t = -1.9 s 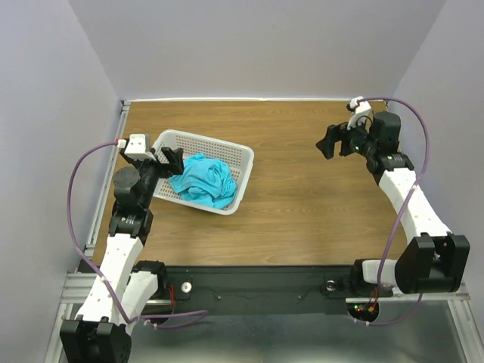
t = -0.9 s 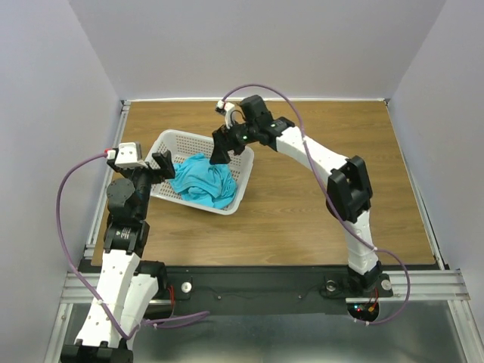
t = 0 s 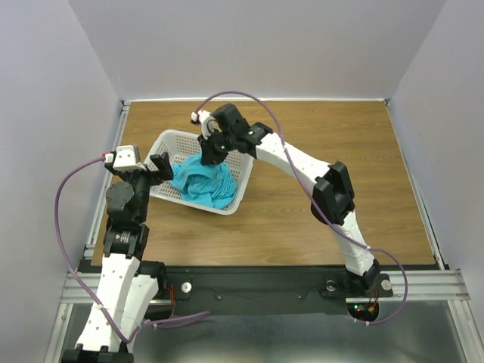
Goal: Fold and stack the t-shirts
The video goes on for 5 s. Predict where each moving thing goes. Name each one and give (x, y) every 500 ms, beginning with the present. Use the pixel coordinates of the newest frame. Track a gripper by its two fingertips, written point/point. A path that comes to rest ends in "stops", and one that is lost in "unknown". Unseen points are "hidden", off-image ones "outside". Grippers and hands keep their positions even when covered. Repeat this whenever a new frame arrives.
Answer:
turquoise t-shirt: (204, 181) (264, 135) (324, 89) (303, 106) (285, 124) (284, 149) (282, 172) stops
white perforated plastic basket: (198, 171) (198, 171) (198, 171) (198, 171) (198, 171) (198, 171) (198, 171) (198, 171) (198, 171) (204, 167) (196, 156)
left gripper: (152, 155)/(167, 153) (154, 155)/(168, 154) (156, 154)/(169, 154) (157, 154)/(171, 155) (157, 154)/(172, 155) (155, 152)/(176, 156) (154, 150)/(181, 159) (157, 166)/(187, 184) (168, 181)/(188, 193) (176, 178)/(184, 183) (164, 158)/(168, 160)
right gripper: (204, 162)/(209, 164) (271, 86)/(276, 91) (338, 11)/(343, 18) (323, 31)/(328, 37) (311, 59)/(316, 65) (308, 117)/(318, 125) (305, 174)/(320, 183) (306, 185)/(323, 195) (307, 184)/(325, 194) stops

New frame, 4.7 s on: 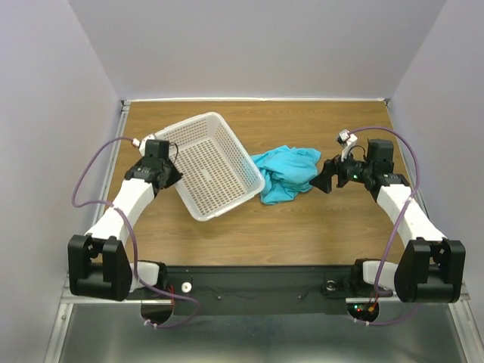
white perforated plastic basket: (208, 165) (188, 150) (168, 141) (166, 140) (166, 139) (162, 136) (153, 130) (140, 123) (139, 117) stops
left gripper: (177, 174)/(181, 177) (156, 147)/(160, 148) (139, 132)/(144, 132) (141, 98)/(155, 96) (189, 134)/(203, 134) (206, 146)/(216, 145) (200, 141)/(207, 140) (187, 133)/(193, 132) (185, 127)/(191, 126) (182, 126)/(188, 125) (184, 133)/(196, 136)
right gripper: (310, 182)/(328, 193) (310, 182)/(328, 193) (310, 182)/(328, 193) (310, 182)/(329, 193) (311, 182)/(329, 193) (311, 182)/(329, 192) (313, 182)/(332, 193) (317, 183)/(337, 194) (319, 185)/(340, 196) (320, 185)/(341, 197) (312, 182)/(331, 195)

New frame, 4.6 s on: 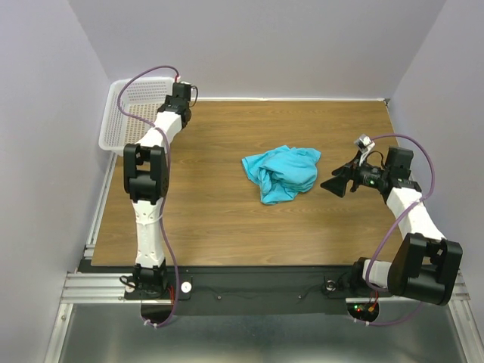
turquoise t-shirt: (282, 172) (282, 172) (282, 172) (282, 172) (282, 172) (284, 172) (308, 171) (313, 171) (313, 171) (313, 171) (317, 169)
left gripper: (181, 126)/(187, 125) (185, 135)/(198, 139) (190, 143)/(209, 153) (195, 151)/(220, 167) (201, 159)/(226, 177) (202, 160)/(228, 178) (203, 161)/(229, 178) (209, 162)/(233, 181) (216, 165)/(239, 184) (222, 168)/(243, 188) (232, 170)/(250, 192)
right gripper: (321, 185)/(341, 197) (310, 181)/(328, 195) (299, 176)/(316, 193) (290, 171)/(304, 191) (286, 164)/(297, 184) (297, 164)/(303, 171) (347, 158)/(349, 184) (331, 160)/(339, 188) (306, 162)/(318, 183) (317, 159)/(328, 175) (372, 135)/(372, 145)

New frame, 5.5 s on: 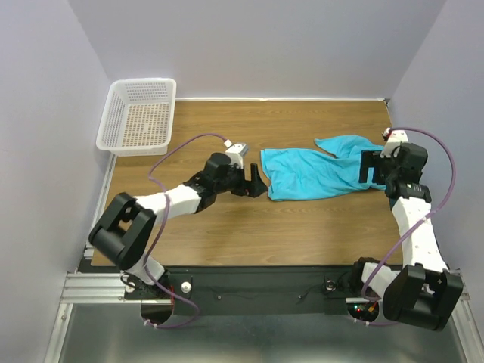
turquoise t-shirt: (321, 169) (319, 170) (308, 178) (297, 186) (293, 189) (293, 189) (294, 188) (301, 191) stops
left gripper: (254, 164)/(267, 189) (277, 169)/(282, 196) (251, 169)/(261, 193) (225, 169)/(241, 191) (215, 162)/(230, 184) (214, 160)/(229, 181) (208, 160)/(224, 179) (209, 160)/(223, 181) (219, 162)/(230, 185) (235, 153)/(241, 177) (267, 155)/(262, 181)
right gripper: (363, 151)/(361, 181) (355, 153)/(353, 182) (347, 156)/(352, 175) (340, 159)/(351, 169) (331, 163)/(343, 166) (311, 176)/(325, 178) (323, 181)/(331, 183) (332, 225)/(350, 224) (321, 161)/(332, 165) (315, 153)/(326, 157) (315, 156)/(324, 159)

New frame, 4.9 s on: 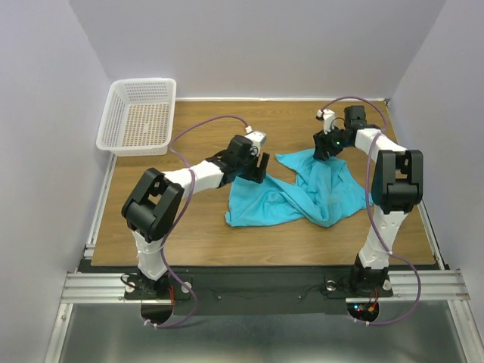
turquoise t-shirt: (301, 191) (301, 191) (301, 189) (310, 189) (310, 191) (306, 194) (306, 194) (303, 194) (293, 175) (287, 167) (287, 167)
left gripper: (266, 154)/(262, 181) (275, 167)/(263, 186) (267, 181)/(259, 189) (269, 230)/(265, 232) (261, 212)/(264, 225) (247, 166)/(252, 192) (252, 176)/(255, 202) (244, 196)/(242, 204) (234, 166)/(230, 168) (229, 120)/(219, 121) (194, 118)/(201, 130)
right gripper: (315, 157)/(324, 160) (316, 156)/(324, 158) (319, 152)/(324, 154) (328, 142)/(332, 144) (334, 138)/(338, 141) (336, 139)/(339, 142) (335, 140)/(338, 143) (335, 141)/(339, 144) (342, 136)/(345, 140) (338, 133)/(345, 139) (326, 146)/(336, 150)

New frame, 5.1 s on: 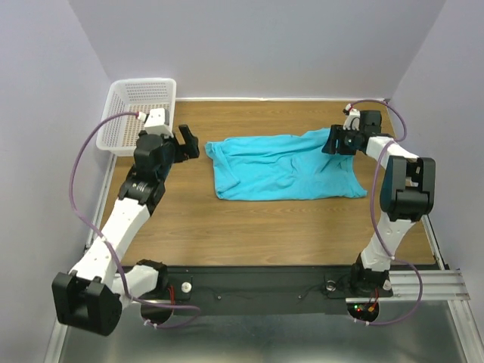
turquoise t-shirt: (287, 167) (287, 167) (290, 172) (290, 172) (290, 172) (287, 172) (283, 173) (275, 176) (275, 176) (273, 181) (264, 206)
left gripper: (183, 125)/(197, 140) (183, 147)/(203, 161) (191, 149)/(212, 167) (215, 159)/(231, 184) (250, 175)/(249, 186) (237, 184)/(233, 188) (209, 201)/(206, 205) (163, 160)/(191, 179) (160, 156)/(187, 173) (160, 155)/(186, 171) (166, 154)/(192, 172)
right gripper: (323, 151)/(334, 154) (327, 157)/(331, 160) (338, 206)/(345, 221) (327, 194)/(344, 200) (321, 194)/(336, 199) (321, 191)/(336, 197) (318, 194)/(334, 199) (293, 215)/(311, 213) (262, 207)/(272, 209) (259, 209)/(264, 211) (265, 249)/(269, 253)

